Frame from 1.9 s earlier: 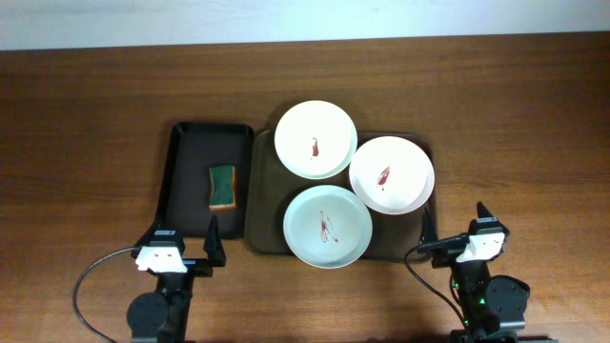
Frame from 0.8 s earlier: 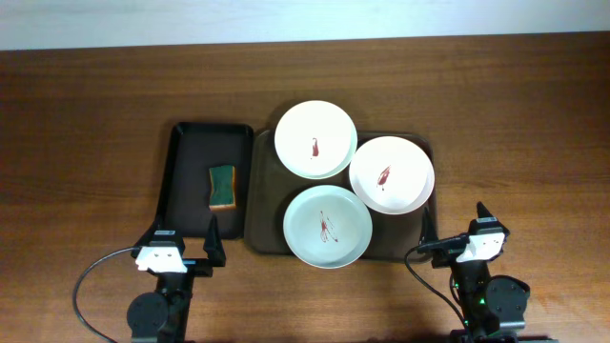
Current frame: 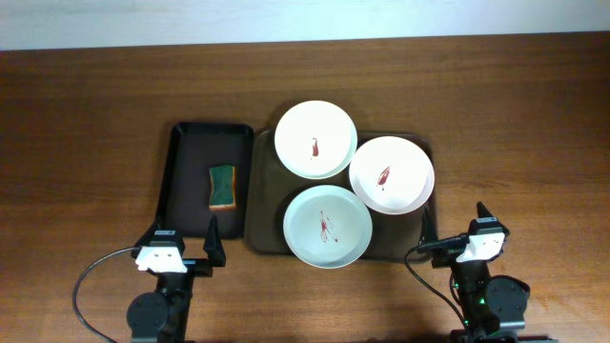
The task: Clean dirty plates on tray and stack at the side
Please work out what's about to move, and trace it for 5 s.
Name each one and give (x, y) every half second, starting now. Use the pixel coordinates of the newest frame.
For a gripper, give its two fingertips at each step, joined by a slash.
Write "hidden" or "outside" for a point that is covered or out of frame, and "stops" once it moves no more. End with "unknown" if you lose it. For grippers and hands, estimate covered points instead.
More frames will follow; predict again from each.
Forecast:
robot's left gripper: (163, 217)/(213, 217) (163, 217)/(213, 217) (170, 225)/(218, 225) (169, 215)/(218, 214) (169, 208)/(218, 204) (169, 183)/(219, 180) (190, 175)/(229, 173) (216, 191)/(239, 191) (225, 190)/(226, 190) (226, 191)/(226, 191) (221, 184)/(221, 184)
robot's right gripper: (427, 210)/(477, 204) (427, 210)/(477, 204) (427, 210)/(477, 204) (427, 214)/(475, 210) (419, 213)/(466, 212) (401, 197)/(443, 199) (386, 197)/(426, 198) (378, 205)/(415, 205) (372, 209)/(402, 209) (367, 221)/(385, 221) (364, 226)/(366, 225)

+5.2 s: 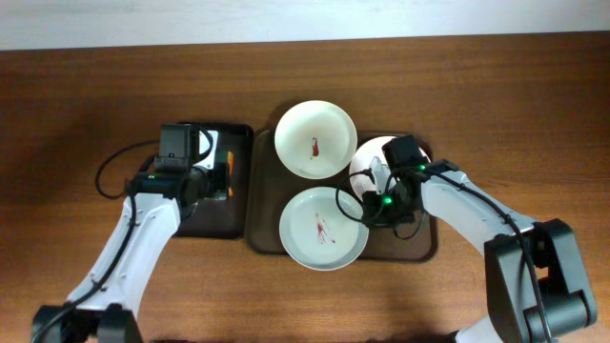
green and orange sponge: (221, 174) (213, 138) (205, 108) (198, 84) (195, 76) (203, 103) (221, 171) (232, 183) (281, 197) (330, 212) (324, 210)
light blue plate: (324, 229) (320, 220) stops
robot's left gripper: (219, 176)/(219, 176) (209, 143)/(209, 143) (202, 113)/(202, 113) (197, 90)/(197, 90) (196, 85)/(196, 85) (198, 95)/(198, 95) (217, 171)/(217, 171) (232, 185)/(232, 185) (302, 190)/(302, 190) (331, 213)/(331, 213) (325, 223)/(325, 223)
robot's right gripper: (363, 221)/(364, 221) (359, 210)/(359, 210) stops

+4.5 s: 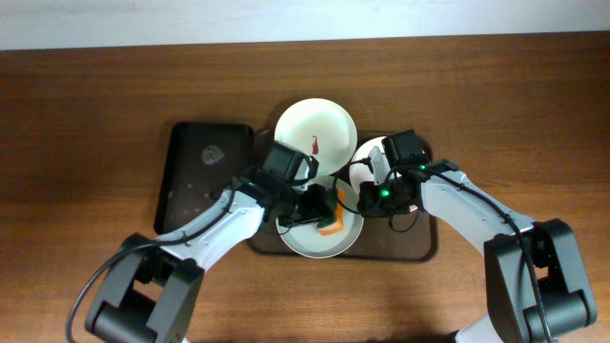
green and orange sponge: (330, 212) (324, 210) (319, 209) (315, 210) (313, 212) (311, 214) (297, 202) (251, 175) (236, 179) (232, 186) (230, 190)
light blue plate: (319, 216) (318, 215) (317, 215) (316, 214) (316, 214) (316, 214) (316, 214) (315, 214) (319, 211) (324, 207) (341, 196)
robot's left gripper: (331, 213)/(331, 213) (325, 223)/(325, 223) (313, 215)/(313, 215) (325, 220)/(325, 220) (313, 214)/(313, 214) (311, 217)/(311, 217) (292, 210)/(292, 210) (247, 183)/(247, 183) (227, 184)/(227, 184) (214, 188)/(244, 190) (213, 185)/(246, 188)
robot's right gripper: (359, 208)/(359, 208) (359, 208)/(359, 208) (358, 208)/(358, 208) (358, 209)/(359, 209) (358, 210)/(360, 210) (355, 210)/(362, 210) (355, 210)/(362, 210) (354, 213)/(365, 213) (349, 221)/(353, 221) (353, 222)/(353, 222) (389, 184)/(390, 184)

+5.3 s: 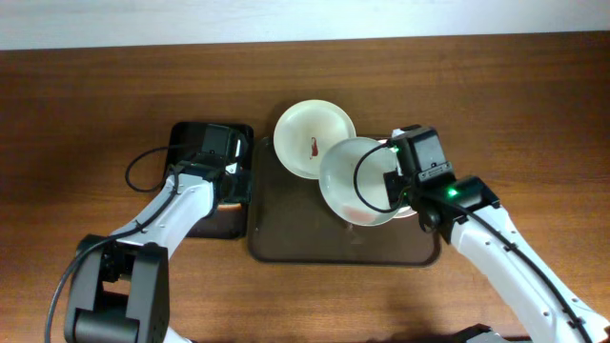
light blue plate: (363, 182) (366, 170) (390, 158) (452, 144) (484, 175) stops
cream plate: (315, 139) (315, 139) (315, 139) (315, 139) (315, 139) (315, 139) (316, 139) (316, 139) (310, 140) (302, 145) (300, 146)
robot's left gripper: (213, 185)/(246, 188) (213, 185)/(246, 188) (211, 185)/(246, 187) (213, 176)/(248, 178) (213, 176)/(248, 178) (213, 176)/(248, 178) (239, 178)/(239, 178) (229, 196)/(246, 196) stops
robot's right gripper: (404, 175)/(405, 175) (400, 164)/(400, 164) (408, 161)/(408, 161) (495, 164)/(495, 164) (518, 198)/(519, 200) (464, 154)/(477, 163) (383, 142)/(400, 142) (351, 148)/(369, 145) (345, 149)/(359, 147) (341, 173)/(345, 173) (335, 141)/(349, 139)

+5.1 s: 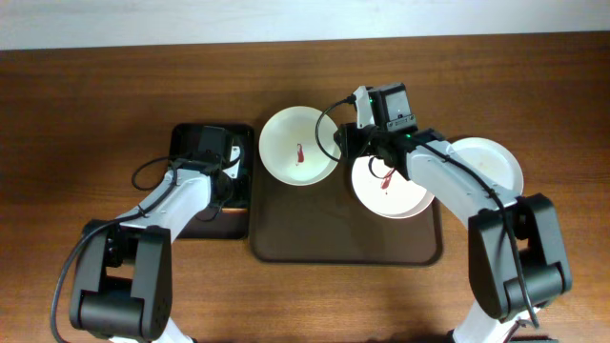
green and orange sponge: (233, 191) (233, 191) (235, 191) (234, 184) (230, 166) (218, 133) (207, 107) (204, 101) (209, 118) (222, 164) (244, 187)
cream plate: (300, 146) (304, 156) (309, 193) stops
robot's left gripper: (229, 197)/(249, 198) (229, 197)/(249, 198) (227, 192)/(251, 192) (241, 184)/(241, 184) (229, 155)/(229, 155) (218, 126)/(218, 126) (206, 98)/(206, 98) (201, 93)/(201, 93) (201, 93)/(201, 93) (218, 143)/(218, 143) (236, 171)/(236, 171)
robot's right gripper: (335, 137)/(349, 135) (338, 153)/(338, 153) (348, 190)/(349, 190) stops

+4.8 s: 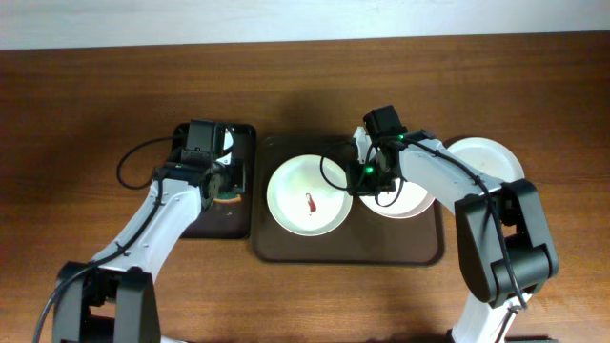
green and orange sponge: (228, 185) (268, 189) (308, 194) (308, 195) (297, 189) (266, 184) (234, 194) (234, 194) (232, 193) stops
robot's left gripper: (231, 174)/(231, 174) (267, 164)/(267, 164) (318, 185)/(318, 185) (321, 194)/(321, 194) (295, 185)/(295, 185) (252, 167)/(252, 167) (227, 189)/(247, 189) (228, 186)/(244, 186) (223, 194)/(244, 193) (232, 200)/(237, 200) (217, 201)/(249, 200)
robot's right gripper: (349, 190)/(349, 190) (349, 190)/(349, 190) (349, 190)/(349, 190) (349, 190)/(349, 190) (349, 191)/(349, 191) (346, 191)/(350, 191) (347, 197)/(353, 197) (349, 199)/(349, 199) (344, 202)/(351, 202) (346, 207)/(353, 207) (347, 198)/(347, 198)

